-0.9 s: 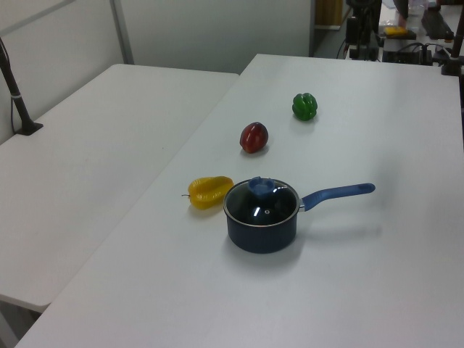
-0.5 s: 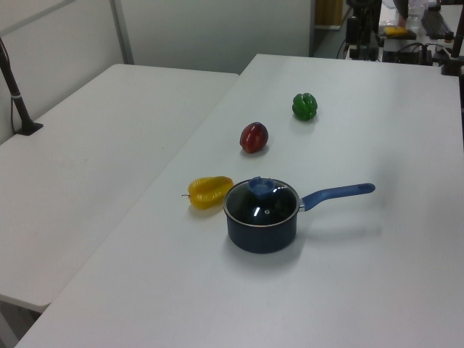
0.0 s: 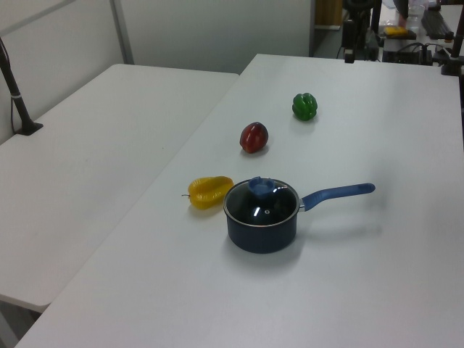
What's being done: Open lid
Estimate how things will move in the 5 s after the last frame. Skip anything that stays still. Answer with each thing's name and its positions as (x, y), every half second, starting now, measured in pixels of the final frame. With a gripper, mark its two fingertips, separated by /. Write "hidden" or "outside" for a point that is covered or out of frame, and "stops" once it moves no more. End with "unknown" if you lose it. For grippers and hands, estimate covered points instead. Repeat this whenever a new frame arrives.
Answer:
glass lid with blue knob: (261, 202) (261, 202) (261, 202) (261, 202) (261, 202) (261, 202) (261, 202) (261, 202) (261, 201) (260, 197) (260, 178)
gripper: (359, 49)/(349, 63) (327, 79)/(321, 95) (293, 119)/(288, 136) (274, 149)/(268, 169) (267, 162)/(259, 184) (270, 171)/(263, 195) (271, 179)/(264, 201) (270, 177)/(263, 199) (268, 179)/(262, 197) (266, 178)/(260, 194) (264, 161)/(257, 175)

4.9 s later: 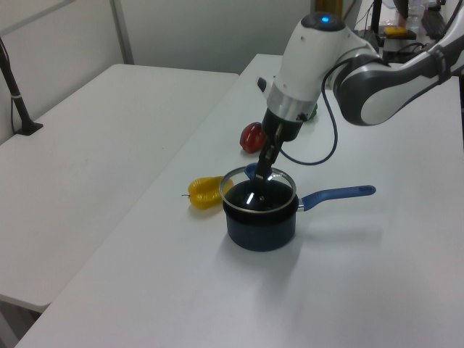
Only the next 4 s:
glass lid with blue knob: (257, 189) (266, 145) (302, 124) (316, 128) (318, 138) stops
gripper: (264, 167)/(258, 182) (272, 128)/(262, 140) (309, 105)/(298, 115) (327, 109)/(316, 117) (326, 125)/(316, 134) (326, 126)/(313, 137) (327, 95)/(310, 110) (330, 79)/(314, 96) (360, 62)/(351, 79)

